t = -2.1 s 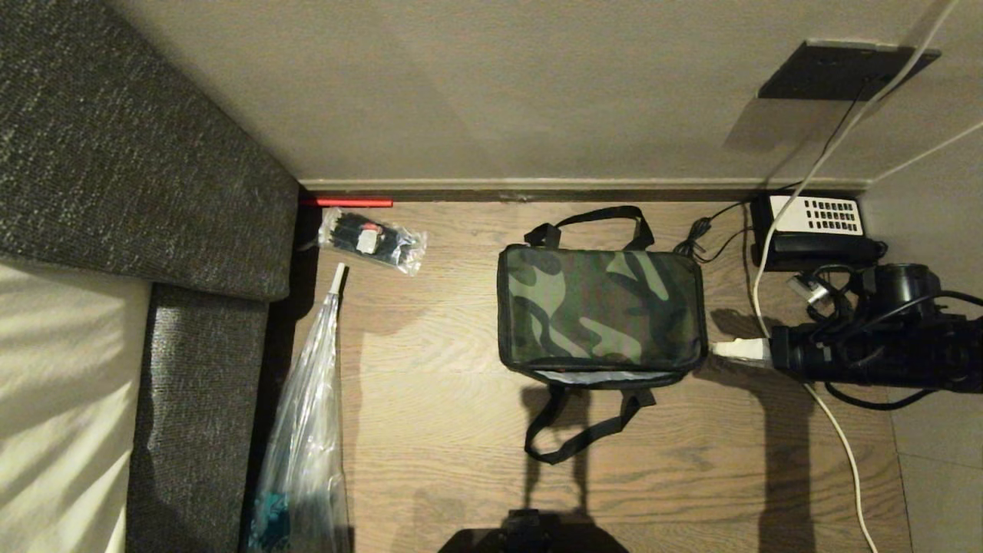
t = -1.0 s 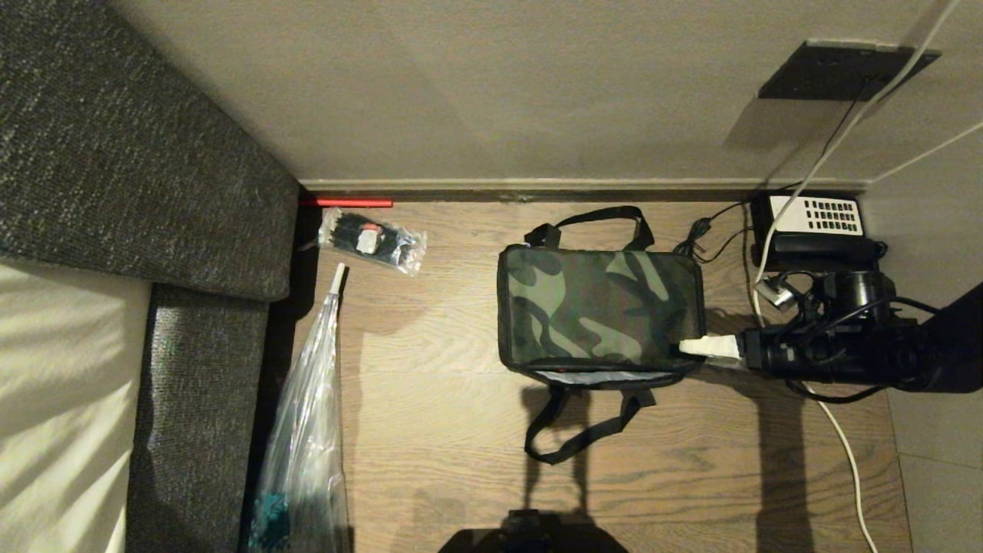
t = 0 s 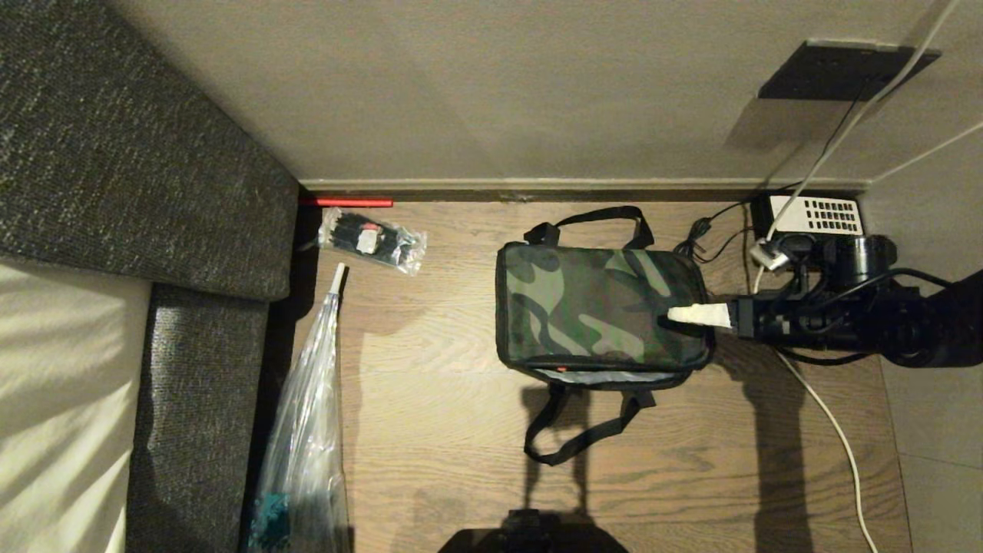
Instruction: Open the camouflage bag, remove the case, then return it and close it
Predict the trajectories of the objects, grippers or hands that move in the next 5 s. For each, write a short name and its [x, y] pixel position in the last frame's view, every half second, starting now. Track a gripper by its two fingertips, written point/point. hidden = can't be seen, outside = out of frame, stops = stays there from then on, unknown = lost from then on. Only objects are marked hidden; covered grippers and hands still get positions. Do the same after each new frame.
camouflage bag with red lining: [602, 315] [605, 313] [608, 312] [611, 311] [609, 311] [607, 310] [606, 308] [604, 300] [602, 286] [599, 269] [599, 269]
robot's right gripper: [669, 321]/[689, 326] [673, 296]/[693, 300] [675, 275]/[694, 282] [677, 250]/[696, 256] [672, 270]/[692, 279] [659, 244]/[675, 271] [660, 224]/[678, 258] [666, 200]/[683, 237] [666, 167]/[685, 201] [657, 161]/[682, 182] [669, 273]/[685, 276]

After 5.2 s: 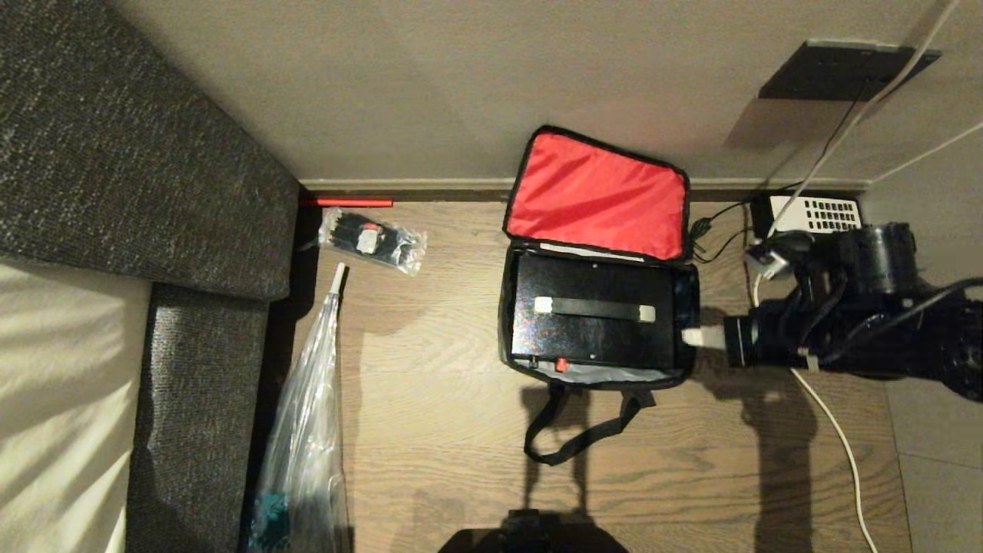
camouflage bag with red lining: [599, 269] [599, 269] [599, 269] [599, 269] [599, 269] [599, 269] [599, 269] [597, 259] [594, 247] stops
black case with handle: [594, 313] [594, 313] [594, 313] [594, 313] [594, 313] [594, 313] [594, 313] [593, 303] [591, 290] stops
robot's right gripper: [683, 341]/[684, 340] [766, 377]/[768, 377] [938, 503]/[940, 502] outside outside stops

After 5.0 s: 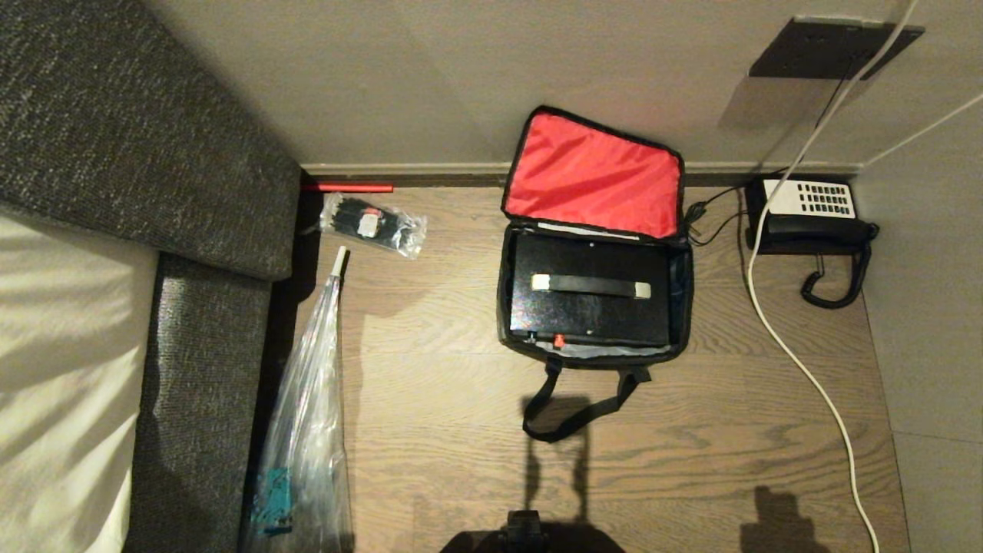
robot's right gripper: outside outside outside outside [891, 351]/[893, 349] [656, 322]/[663, 309] [602, 337]/[627, 292] [594, 329]/[616, 275] [596, 319]/[617, 264] [587, 325]/[608, 272] [584, 328]/[604, 276]

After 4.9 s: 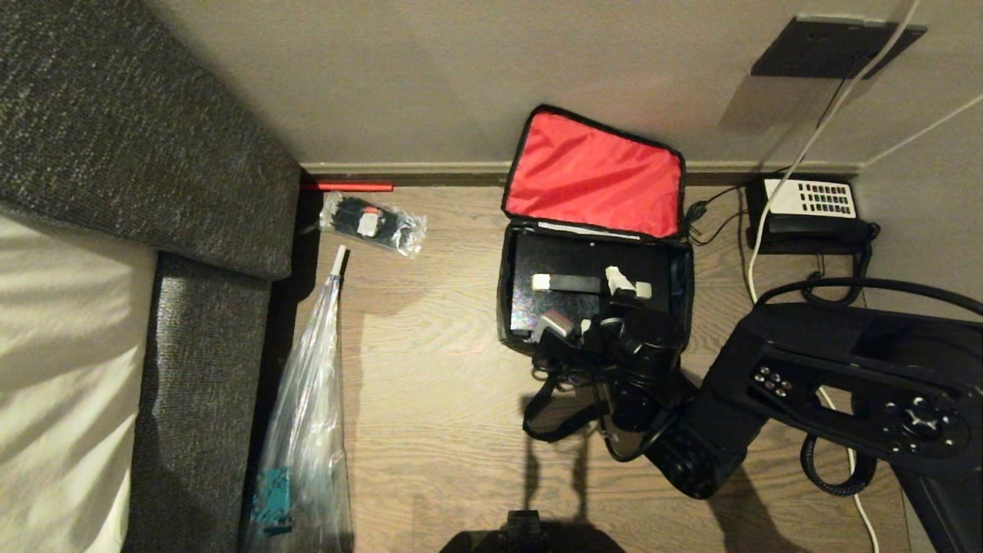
robot's right gripper: [584, 327]/[604, 276] [586, 321]/[605, 271] [586, 313]/[597, 264] [583, 305]/[595, 257] [586, 301]/[599, 254] [591, 303]/[602, 259] [590, 301]/[601, 258] [593, 299]/[600, 271] [596, 287]/[598, 283] [596, 280]/[598, 276] [591, 267]/[592, 261]

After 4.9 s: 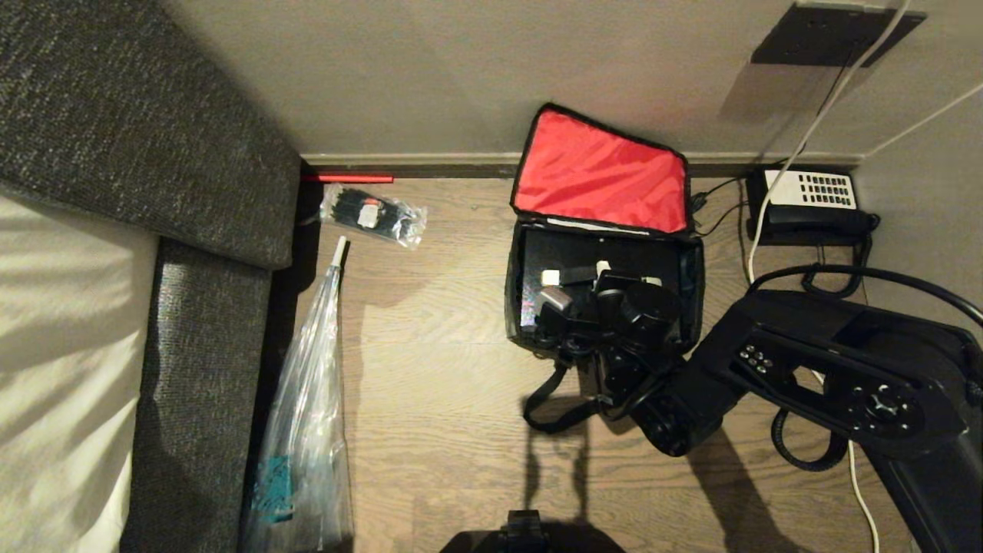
black case with handle: [601, 286] [598, 282] [602, 281] [606, 280] [610, 276] [608, 274] [601, 275] [593, 276] [582, 279] stops
robot's right gripper: [592, 271]/[593, 266] [591, 260]/[592, 255] [597, 257]/[598, 252] [601, 254]/[602, 248] [608, 244]/[609, 238] [611, 233]/[613, 227] [611, 224]/[613, 217] [620, 208]/[620, 207] [637, 214]/[638, 212] [630, 237]/[631, 235] [608, 282]/[612, 267]

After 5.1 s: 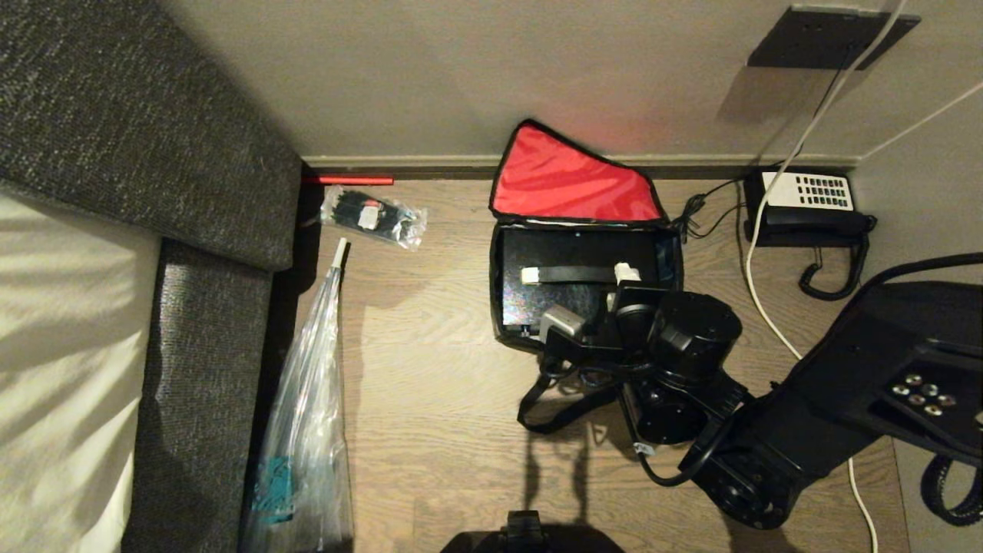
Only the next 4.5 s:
robot's right gripper: [607, 299]/[612, 273] [607, 331]/[621, 286] [581, 327]/[599, 276] [572, 317]/[585, 265] [580, 305]/[591, 254] [572, 302]/[582, 254] [575, 301]/[584, 255] [579, 295]/[587, 250] [580, 284]/[589, 240] [582, 284]/[592, 241]

